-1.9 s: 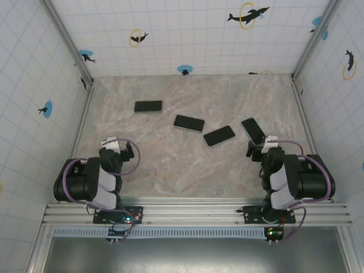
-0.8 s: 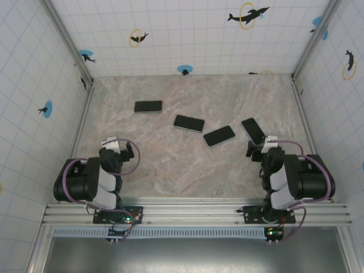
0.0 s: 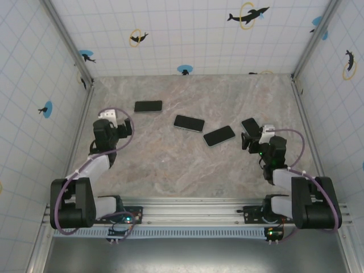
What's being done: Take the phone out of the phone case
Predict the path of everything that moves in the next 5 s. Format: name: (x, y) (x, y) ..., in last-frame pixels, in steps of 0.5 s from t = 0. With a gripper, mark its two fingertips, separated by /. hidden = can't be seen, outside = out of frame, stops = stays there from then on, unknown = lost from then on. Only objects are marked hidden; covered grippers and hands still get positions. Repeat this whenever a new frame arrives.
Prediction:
black phone in pale case: (148, 106) (148, 106) (148, 106) (148, 106) (148, 106) (148, 106) (148, 106) (148, 106) (148, 107) (151, 118) (150, 121)
robot's left gripper: (109, 121)/(129, 119) (130, 107)/(145, 115) (137, 98)/(148, 110) (142, 98)/(151, 109) (145, 99)/(153, 110) (139, 91)/(152, 95) (140, 91)/(152, 90) (142, 97)/(153, 96) (145, 100)/(155, 99) (147, 110)/(158, 110) (148, 110)/(164, 114)
robot's right gripper: (242, 133)/(261, 132) (230, 129)/(246, 124) (225, 138)/(240, 132) (224, 145)/(238, 139) (222, 148)/(236, 142) stops

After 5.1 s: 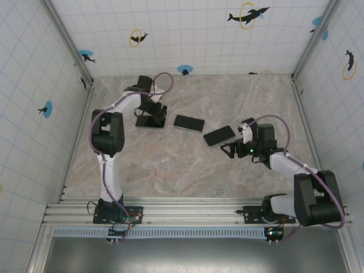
black phone in pale case: (150, 122) (150, 122) (150, 122) (150, 122) (150, 122) (151, 121) (151, 122) (152, 124) (154, 124) (157, 118) (168, 108)
robot's left gripper: (151, 109)/(165, 115) (149, 113)/(155, 127) (145, 114)/(148, 130) (147, 113)/(150, 128) (149, 116)/(151, 130) (149, 114)/(149, 129) (151, 116)/(152, 130) (151, 120)/(153, 132) (151, 120)/(154, 131) (153, 116)/(161, 126) (160, 104)/(173, 108)
robot's right gripper: (221, 147)/(234, 142) (219, 151)/(232, 146) (219, 152)/(232, 146) (219, 152)/(232, 146) (219, 152)/(232, 146) (219, 153)/(233, 148) (219, 154)/(232, 149) (217, 149)/(228, 144) (216, 145)/(227, 140) (215, 141)/(225, 137) (212, 136)/(221, 134)

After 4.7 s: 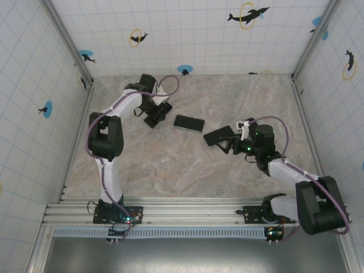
black phone in pale case: (158, 114) (175, 103) (184, 105) (192, 110) (191, 111) (194, 110) (197, 107) (197, 106) (196, 105) (196, 103) (197, 100)
robot's left gripper: (154, 111)/(164, 119) (168, 102)/(181, 103) (182, 109)/(195, 108) (186, 111)/(199, 109) (185, 113)/(198, 111) (179, 104)/(194, 103) (178, 100)/(192, 98) (191, 96)/(198, 93) (196, 94)/(198, 92) (197, 94)/(198, 93) (195, 89)/(195, 88)
robot's right gripper: (214, 140)/(224, 137) (210, 133)/(219, 132) (200, 120)/(207, 120) (193, 120)/(198, 120) (192, 119)/(193, 119) (195, 117)/(196, 118) (201, 113)/(201, 114) (200, 113)/(200, 113) (200, 114)/(199, 114) (200, 113)/(199, 114) (203, 114)/(204, 116)

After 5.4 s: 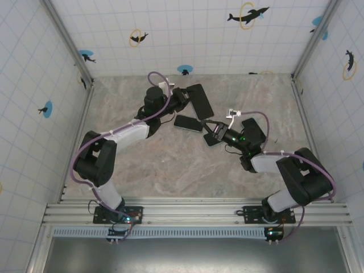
black phone in pale case: (200, 102) (201, 100) (200, 97) (199, 96) (198, 97) (197, 102) (195, 112) (194, 114) (192, 112) (195, 116) (194, 111)
robot's left gripper: (195, 91)/(196, 90) (196, 90)/(197, 89) (195, 87)/(196, 86) (194, 87)/(194, 86) (193, 86)/(194, 85) (196, 89)/(196, 89) (197, 101)/(197, 102) (197, 103)/(197, 104) (196, 102)/(196, 103) (199, 106)/(199, 106) (196, 97)/(196, 98)
robot's right gripper: (202, 121)/(203, 121) (201, 117)/(202, 118) (200, 115)/(201, 115) (198, 117)/(199, 117) (198, 118)/(200, 117) (201, 130)/(205, 124) (197, 134)/(199, 130) (196, 134)/(196, 132) (194, 132)/(195, 130) (196, 119)/(196, 117) (198, 133)/(201, 124)

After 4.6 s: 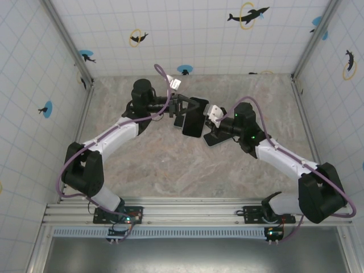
black phone in pale case: (195, 117) (194, 109) (194, 108) (195, 109) (195, 109) (195, 109) (194, 109) (194, 108) (196, 110) (196, 110) (195, 105)
robot's left gripper: (199, 105)/(199, 105) (196, 96)/(196, 96) (196, 94)/(197, 95) (198, 96)/(198, 97) (198, 97)/(198, 97) (198, 97)/(198, 98) (198, 98)/(198, 98) (196, 95)/(196, 96) (200, 104)/(201, 105) (198, 95)/(198, 95) (193, 95)/(193, 94)
robot's right gripper: (196, 118)/(197, 116) (197, 135)/(200, 126) (196, 131)/(198, 124) (195, 132)/(196, 127) (195, 130)/(196, 125) (195, 129)/(195, 126) (194, 130)/(194, 127) (193, 126)/(193, 123) (195, 108)/(196, 108) (208, 111)/(213, 105) (213, 114)/(218, 113)

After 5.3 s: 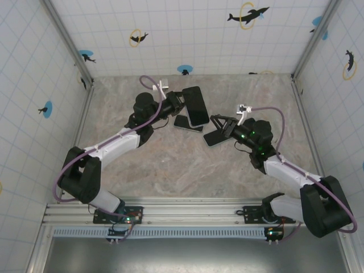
black phone in pale case: (196, 106) (195, 107) (195, 107) (197, 105) (198, 105) (198, 105) (209, 97) (205, 97) (204, 96) (206, 93) (207, 92)
robot's left gripper: (193, 94)/(193, 93) (192, 95)/(192, 94) (191, 95)/(192, 94) (193, 93)/(193, 92) (195, 92)/(195, 91) (194, 98)/(196, 93) (191, 112)/(194, 106) (201, 118)/(203, 111) (205, 114)/(206, 108) (206, 111)/(206, 106) (207, 103)/(207, 102)
robot's right gripper: (211, 116)/(215, 116) (209, 118)/(212, 118) (206, 120)/(208, 121) (205, 119)/(206, 121) (206, 116)/(206, 117) (207, 114)/(207, 115) (214, 108)/(214, 109) (210, 108)/(210, 109) stops

